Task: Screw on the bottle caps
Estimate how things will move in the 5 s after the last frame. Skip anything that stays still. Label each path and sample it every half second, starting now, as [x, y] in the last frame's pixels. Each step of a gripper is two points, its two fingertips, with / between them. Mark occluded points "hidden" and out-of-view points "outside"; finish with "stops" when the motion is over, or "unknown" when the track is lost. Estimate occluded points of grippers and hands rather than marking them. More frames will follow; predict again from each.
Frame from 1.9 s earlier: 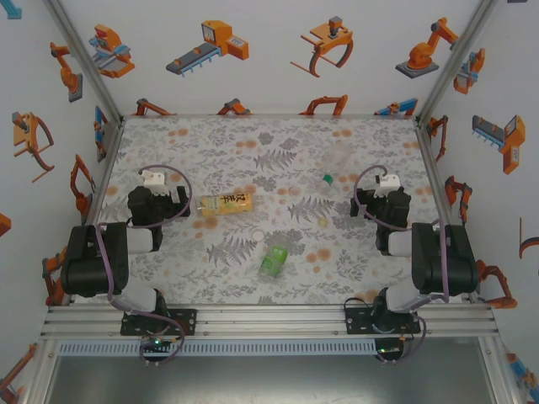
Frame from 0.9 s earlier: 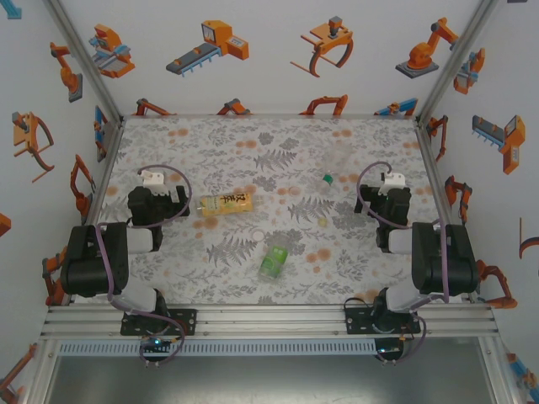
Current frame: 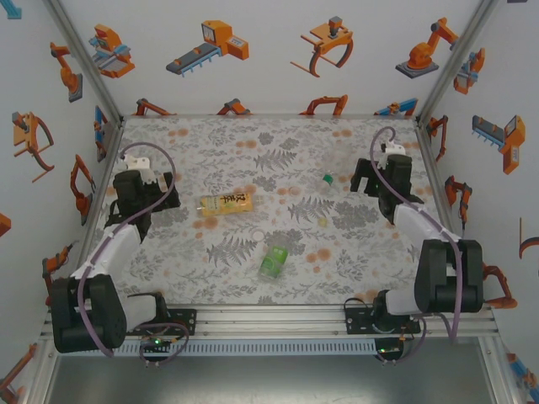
clear bottle with green neck label: [334, 165] [334, 165] [334, 165] [334, 165] [335, 167] [339, 177] [340, 189] [330, 197] [308, 194] [293, 204] [287, 203]
robot's left gripper: [145, 186]/[174, 181] [147, 194]/[176, 189] [155, 194]/[184, 191] [156, 194]/[185, 192] [157, 195]/[186, 193] [160, 193]/[189, 188] [169, 191]/[198, 187] [196, 186]/[222, 190] [239, 189]/[260, 202] [258, 194]/[277, 212] [273, 205]/[284, 217]
robot's right gripper: [358, 168]/[383, 172] [338, 157]/[360, 166] [331, 148]/[352, 158] [330, 150]/[348, 157] [333, 153]/[347, 158] [336, 160]/[351, 165] [322, 177]/[338, 171] [306, 200]/[311, 181] [293, 211]/[290, 195] [279, 225]/[273, 211] [274, 225]/[267, 213]

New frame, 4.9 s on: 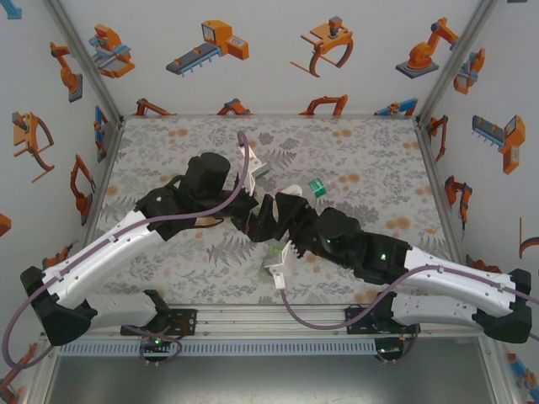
clear bottle with green neck label: [288, 204] [282, 201] [276, 193] [269, 184] [269, 178] [270, 179] [269, 183] [268, 194] [264, 199] [264, 198] [243, 198]
robot's left gripper: [270, 202]/[286, 217] [267, 205]/[278, 216] [250, 198]/[263, 209] [250, 193]/[263, 204] [254, 189]/[266, 201] [256, 189]/[268, 201] [255, 185]/[272, 205] [263, 193]/[272, 220] [275, 198]/[275, 224] [275, 205]/[273, 225] [251, 202]/[258, 220]
robot's right gripper: [275, 224]/[267, 212] [278, 224]/[269, 210] [285, 213]/[295, 188] [285, 184]/[306, 185] [285, 165]/[298, 178] [283, 155]/[295, 169] [278, 157]/[290, 166] [268, 185]/[277, 169] [265, 195]/[269, 173] [265, 195]/[270, 173] [278, 189]/[292, 167]

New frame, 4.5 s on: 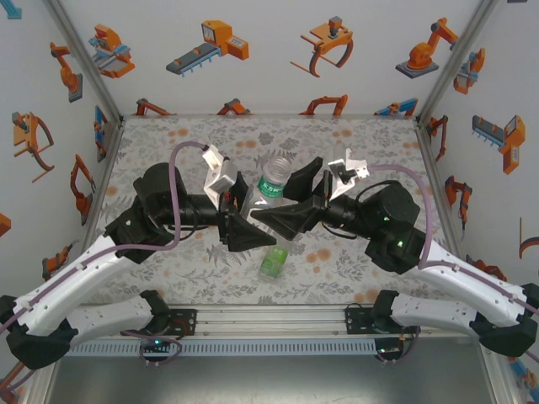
clear bottle with green neck label: [264, 198] [241, 198] [218, 199] [199, 198] [184, 198] [181, 201] [178, 202] [177, 201] [178, 201] [183, 198] [192, 193]
translucent white bottle cap: hidden hidden [258, 236] [258, 236] [258, 236] [258, 236] [258, 236] [258, 236] [262, 234] [274, 221] [302, 203]
robot's left gripper: [274, 205]/[273, 226] [250, 202]/[257, 219] [219, 204]/[231, 217] [202, 201]/[217, 214] [187, 199]/[202, 212] [185, 202]/[200, 215] [182, 203]/[196, 215] [181, 202]/[196, 215] [181, 202]/[196, 215] [186, 201]/[201, 213] [198, 198]/[212, 210]
robot's right gripper: [266, 195]/[270, 172] [278, 188]/[293, 167] [283, 192]/[303, 188] [253, 211]/[272, 207] [244, 219]/[261, 215] [243, 223]/[258, 218] [244, 225]/[258, 220] [245, 226]/[259, 221] [252, 224]/[260, 222] [264, 206]/[270, 205] [304, 191]/[309, 193]

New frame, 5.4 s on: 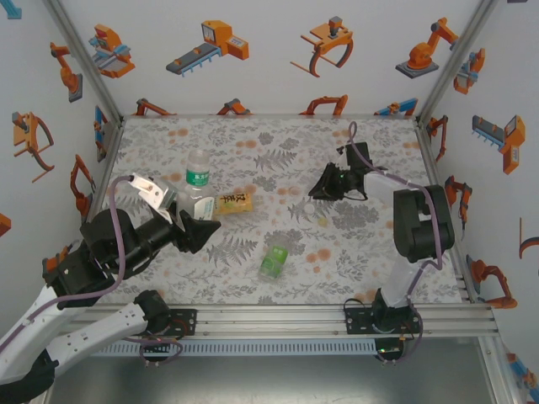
clear bottle with green neck label: [197, 192] [200, 190] [200, 191] [200, 192] [200, 192] [201, 192] [206, 191] [214, 188] [216, 186] [212, 186] [210, 187]
robot's left gripper: [200, 198]/[215, 209] [203, 196]/[217, 208] [204, 197]/[218, 209] [204, 198]/[218, 210] [204, 198]/[218, 209] [205, 198]/[219, 209] [209, 198]/[223, 209] [218, 194]/[232, 205] [220, 194]/[234, 204] [214, 193]/[229, 204] [212, 195]/[226, 205]
robot's right gripper: [313, 182]/[318, 186] [312, 185]/[322, 188] [306, 191]/[320, 192] [306, 193]/[319, 193] [305, 194]/[318, 195] [307, 196]/[315, 196] [306, 186]/[310, 187] [318, 188]/[322, 192] [326, 184]/[336, 190] [315, 179]/[328, 182] [309, 187]/[322, 187]

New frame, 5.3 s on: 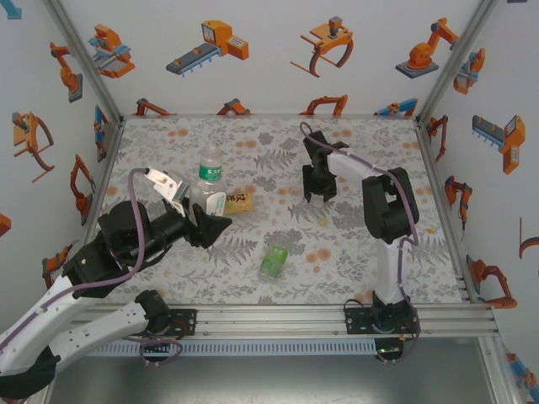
clear bottle with green neck label: [208, 188] [208, 188] [208, 188] [209, 188] [215, 195] [231, 216] [244, 232] [251, 242] [254, 249] stops
translucent white bottle cap: [318, 201] [318, 202] [318, 203] [317, 203] [317, 200] [311, 201] [306, 209] [301, 223] [297, 235] [295, 239] [293, 240]
robot's left gripper: [212, 195]/[226, 206] [213, 196]/[227, 206] [213, 196]/[227, 206] [213, 196]/[227, 206] [215, 199]/[229, 210] [234, 218]/[244, 234] [248, 229]/[253, 248] [252, 240]/[253, 260] [254, 247]/[254, 267] [254, 248]/[254, 268] [254, 253]/[253, 273]
robot's right gripper: [309, 189]/[322, 189] [309, 193]/[322, 193] [310, 194]/[322, 194] [309, 193]/[321, 192] [311, 193]/[321, 193] [305, 183]/[315, 181] [302, 195]/[307, 187] [302, 221]/[301, 207] [294, 232]/[292, 217] [291, 236]/[289, 221] [290, 243]/[288, 226]

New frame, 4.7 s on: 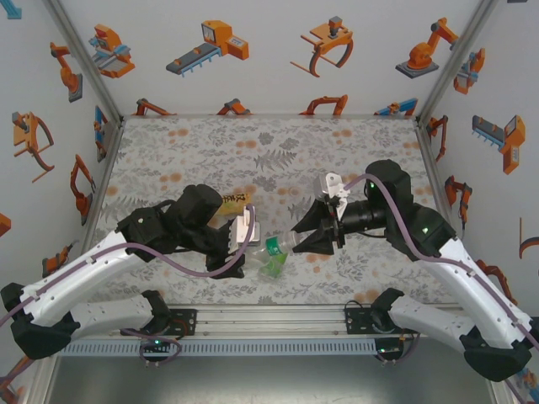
clear bottle with green neck label: [254, 251] [253, 252] [253, 253] [252, 253] [251, 250] [251, 246] [249, 246] [249, 246] [249, 247] [248, 247] [248, 239]
translucent white bottle cap: [295, 239] [292, 241] [290, 243] [288, 243] [288, 240] [288, 237] [286, 237] [286, 237] [286, 237] [285, 234] [280, 225]
robot's left gripper: [254, 249]/[254, 269] [255, 256]/[254, 275] [254, 260]/[253, 278] [249, 251]/[250, 271] [245, 247]/[247, 266] [258, 242]/[258, 262] [256, 244]/[255, 265] [256, 245]/[256, 266] [256, 245]/[255, 266] [253, 245]/[254, 265] [250, 237]/[254, 257]
robot's right gripper: [291, 238]/[289, 222] [289, 246]/[287, 229] [288, 249]/[285, 232] [279, 226]/[285, 221] [282, 218]/[289, 227] [279, 205]/[292, 210] [283, 231]/[286, 205] [284, 244]/[279, 218] [282, 240]/[279, 222] [278, 226]/[281, 214] [281, 205]/[289, 208]

